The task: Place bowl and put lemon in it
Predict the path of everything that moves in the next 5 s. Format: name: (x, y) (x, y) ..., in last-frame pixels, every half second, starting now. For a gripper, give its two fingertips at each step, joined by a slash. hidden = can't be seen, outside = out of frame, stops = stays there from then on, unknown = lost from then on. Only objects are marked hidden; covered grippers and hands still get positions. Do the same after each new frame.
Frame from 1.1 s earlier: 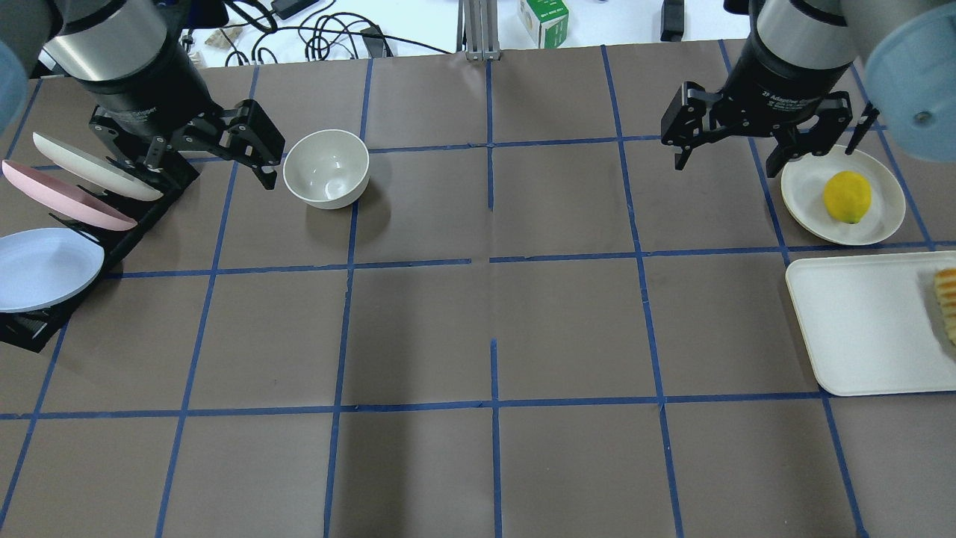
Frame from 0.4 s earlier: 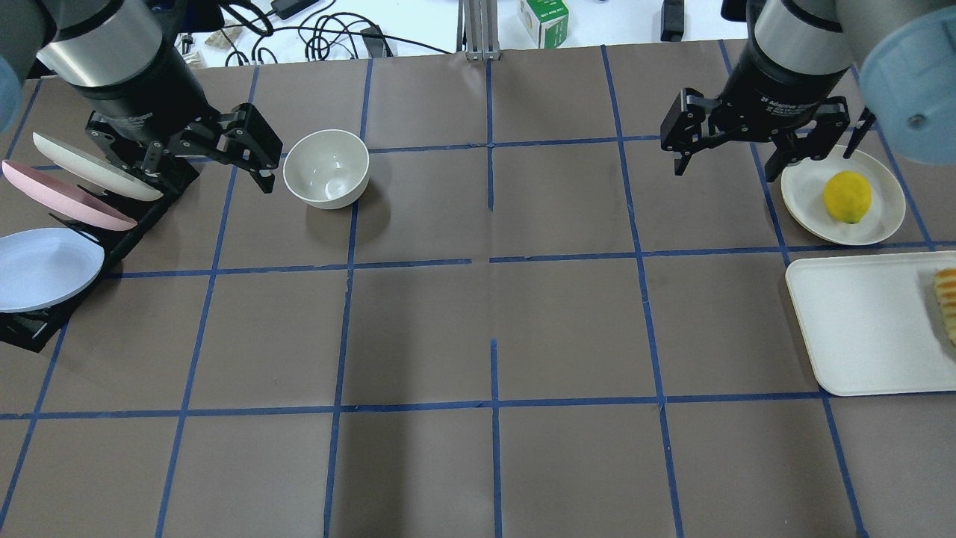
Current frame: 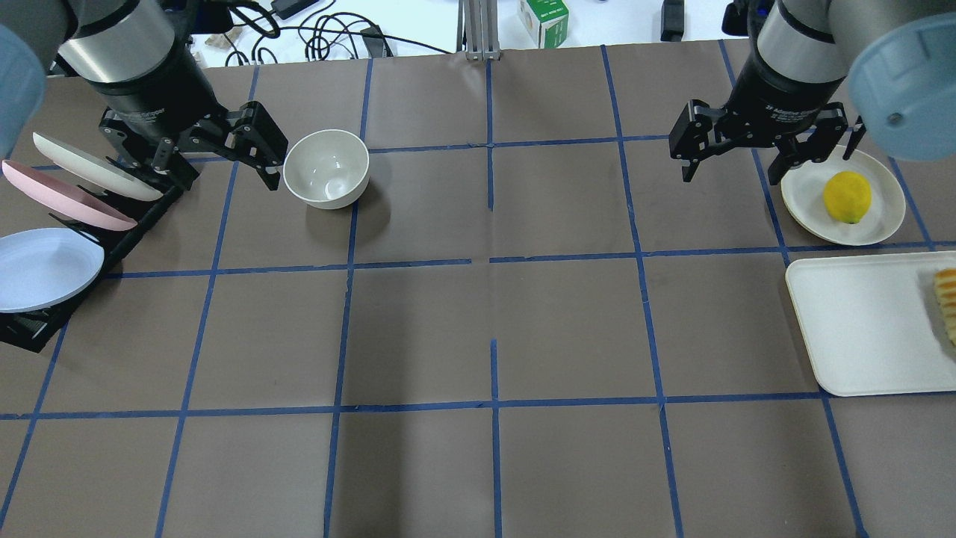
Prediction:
white bowl: (326, 169) (326, 169) (326, 169) (326, 169) (327, 169) (334, 170) (382, 176) (455, 203) (479, 225) (487, 233) (487, 233)
yellow lemon: (847, 196) (847, 196) (847, 196) (847, 196) (847, 197) (855, 198) (862, 185) (837, 166) (743, 160) (650, 169) (606, 183)
robot's left gripper: (194, 184)/(272, 184) (236, 161)/(300, 160) (237, 158)/(289, 156) (266, 175)/(310, 174) (292, 181)/(310, 180) (298, 178)/(298, 178) (345, 178)/(345, 178) (422, 216)/(422, 216) (443, 239)/(443, 239) (430, 235)/(449, 232) (315, 196)/(371, 191)
robot's right gripper: (691, 175)/(770, 178) (792, 171)/(864, 174) (859, 182)/(928, 179) (848, 186)/(909, 180) (831, 201)/(887, 197) (834, 206)/(870, 203) (844, 192)/(882, 189) (815, 170)/(855, 166) (711, 164)/(753, 163) (621, 178)/(663, 178) (556, 196)/(597, 198)

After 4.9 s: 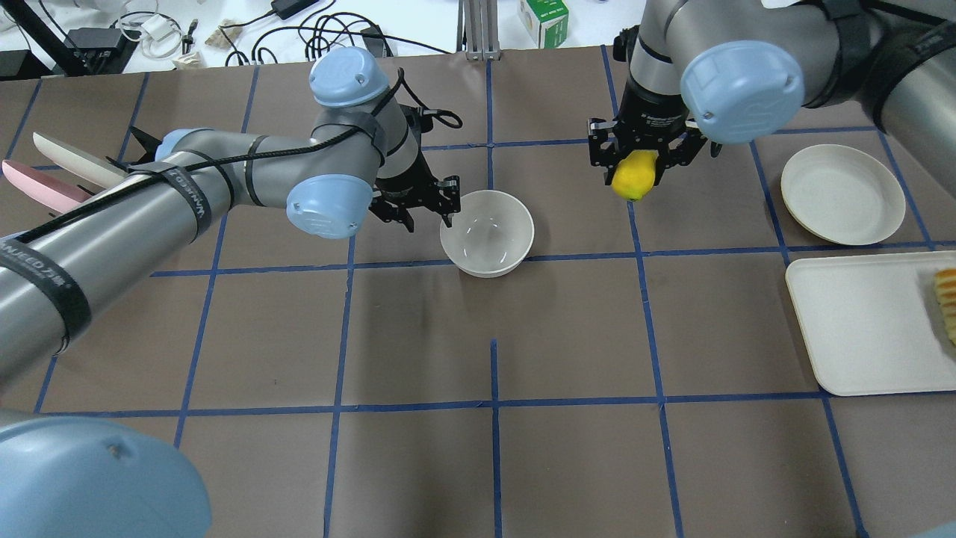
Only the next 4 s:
yellow lemon: (635, 173) (530, 207) (495, 221) (484, 234) stops
robot's left gripper: (351, 204)/(402, 198) (253, 195)/(317, 194) (219, 182)/(291, 183) (218, 182)/(291, 183) (215, 191)/(289, 189) (187, 189)/(265, 189) (178, 179)/(256, 178) stops
robot's right gripper: (576, 193)/(618, 194) (506, 210)/(545, 213) (468, 228)/(504, 230) (468, 237)/(502, 239) (470, 245)/(504, 246) (471, 230)/(525, 233) (517, 182)/(577, 189) (623, 148)/(692, 163) (658, 165)/(734, 170)

